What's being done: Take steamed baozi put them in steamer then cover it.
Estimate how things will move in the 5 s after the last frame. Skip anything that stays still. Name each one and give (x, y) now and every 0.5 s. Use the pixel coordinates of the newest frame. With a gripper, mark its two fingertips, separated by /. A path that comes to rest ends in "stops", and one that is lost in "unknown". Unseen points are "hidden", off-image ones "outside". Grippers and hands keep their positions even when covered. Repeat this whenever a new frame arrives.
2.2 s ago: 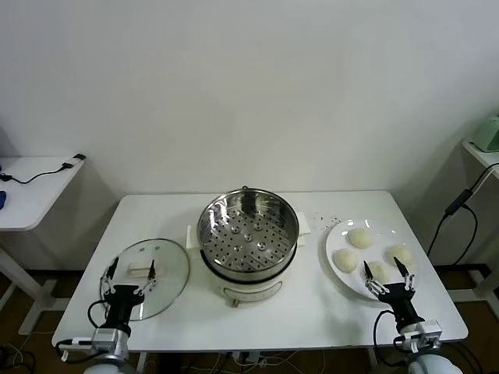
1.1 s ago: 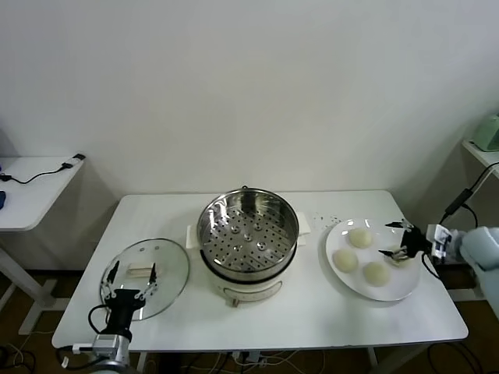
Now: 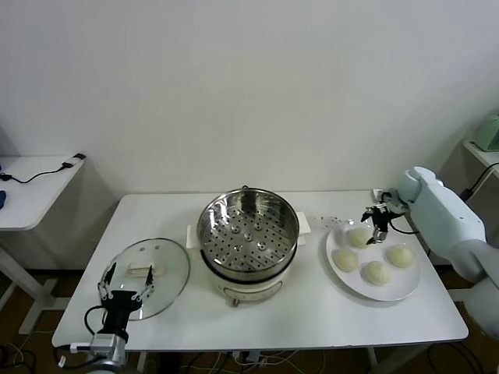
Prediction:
white baozi: (360, 238) (359, 238) (358, 238) (359, 232) (356, 216) (315, 182) (271, 179) (249, 204) (245, 216) stops
robot's left gripper: (116, 263)/(151, 266) (117, 264)/(151, 267) (116, 265)/(150, 268) (116, 265)/(150, 268) (112, 266)/(146, 269) (112, 268)/(147, 271) (112, 270)/(147, 273) stops
robot's right gripper: (363, 224)/(367, 247) (362, 226)/(366, 248) (361, 231)/(365, 250) (361, 229)/(365, 247) (351, 198)/(360, 216) (296, 158)/(314, 173) (249, 182)/(273, 188) (235, 208)/(258, 211) (232, 214)/(260, 217) (240, 194)/(268, 201) (301, 174)/(316, 199)

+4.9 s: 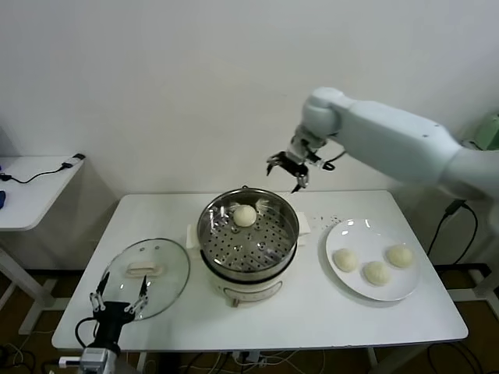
white baozi: (345, 259) (345, 259) (345, 259) (344, 259) (344, 259) (327, 228) (305, 189) (272, 190) (230, 217) (222, 227) (221, 232)
robot's right gripper: (287, 173)/(306, 196) (336, 202)/(340, 228) (348, 235)/(354, 260) (345, 248)/(352, 272) (345, 250)/(350, 270) (347, 226)/(352, 246) (313, 172)/(316, 192) (250, 178)/(253, 199) (226, 214)/(229, 235) (224, 228)/(227, 250) (234, 214)/(239, 240)

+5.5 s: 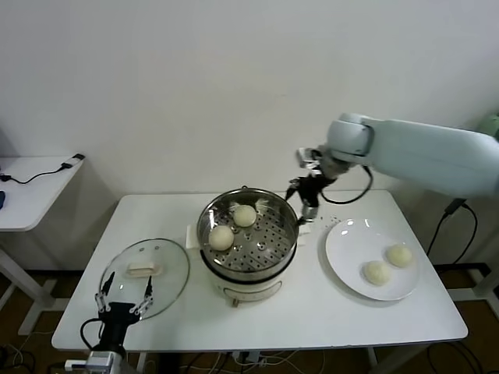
white baozi: (377, 273) (377, 273) (377, 273) (376, 272) (375, 268) (367, 251) (333, 192) (270, 205) (252, 246) (249, 257) (248, 256)
robot's left gripper: (115, 272)/(150, 276) (117, 273)/(152, 277) (119, 275)/(154, 279) (120, 277)/(154, 281) (120, 277)/(154, 282) (122, 280)/(156, 284) (121, 281)/(156, 285) stops
robot's right gripper: (302, 203)/(310, 231) (362, 233)/(370, 260) (379, 253)/(387, 280) (374, 259)/(383, 284) (374, 262)/(381, 283) (368, 237)/(379, 257) (316, 181)/(336, 196) (254, 205)/(279, 212) (239, 245)/(264, 247) (233, 255)/(264, 256) (242, 230)/(273, 234)

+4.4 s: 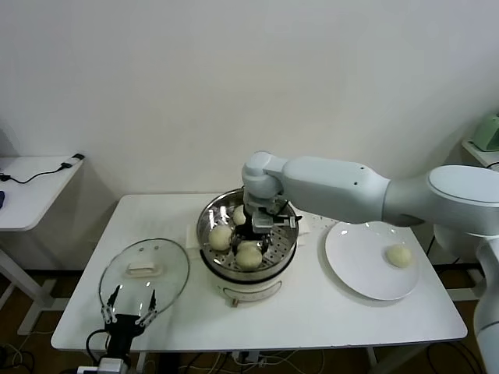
white baozi: (399, 256) (399, 256) (399, 256) (399, 256) (399, 256) (399, 256) (399, 254) (389, 235) (355, 205) (299, 191) (274, 208)
robot's right gripper: (235, 255)/(263, 256) (236, 240)/(267, 242) (293, 193)/(318, 212) (363, 203)/(375, 230) (402, 234)/(409, 260) (400, 243)/(406, 268) (398, 246)/(402, 268) (394, 233)/(397, 253) (351, 180)/(354, 200) (296, 178)/(300, 199) (273, 202)/(278, 223)

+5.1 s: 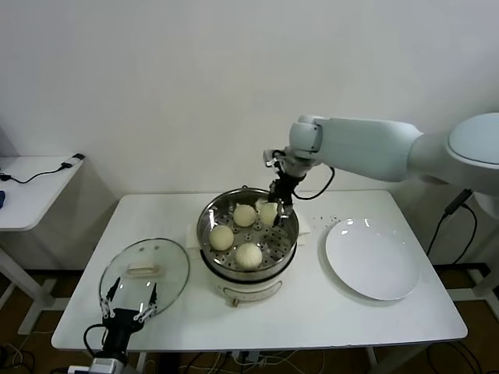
white baozi: (271, 213) (270, 229) stops
glass lid with white handle: (145, 279) (145, 279) (145, 279) (145, 279) (145, 279) (145, 279) (145, 279) (145, 279) (144, 278) (143, 277) (135, 272)
robot's left gripper: (121, 278)/(156, 283) (122, 278)/(156, 283) (122, 275)/(156, 280) (120, 271)/(155, 276) (121, 266)/(156, 272) (117, 254)/(150, 266) (140, 247)/(150, 268) (144, 254)/(148, 273) (141, 245)/(145, 263) (140, 245)/(143, 258) (140, 248)/(141, 250)
robot's right gripper: (272, 208)/(277, 228) (270, 219)/(275, 241) (269, 214)/(275, 238) (274, 181)/(276, 209) (298, 154)/(281, 178) (336, 167)/(311, 181) (381, 203)/(353, 209) (398, 225)/(369, 229) (403, 236)/(374, 239) (403, 242)/(374, 246) (404, 244)/(375, 248)

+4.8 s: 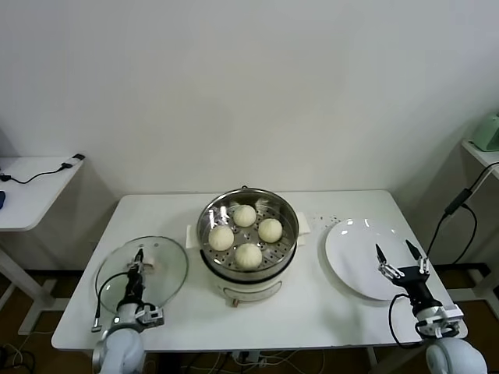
glass lid with white handle: (142, 277) (123, 266) (106, 245) (137, 222) (198, 216) (233, 221) (249, 228) stops
robot's left gripper: (141, 248)/(142, 254) (129, 243)/(130, 245) (102, 218)/(103, 220) (126, 188)/(127, 190) (190, 182)/(191, 185) (242, 187)/(242, 189) (249, 195)/(249, 197) (246, 200)/(246, 202) (247, 202)/(247, 204) (244, 199)/(244, 207) (232, 195)/(237, 217)
robot's right gripper: (404, 243)/(374, 247) (408, 243)/(378, 247) (409, 241)/(380, 245) (403, 237)/(374, 242) (408, 241)/(379, 245) (417, 246)/(388, 250) (418, 247)/(388, 251) (419, 247)/(389, 251) (419, 249)/(390, 253) stops

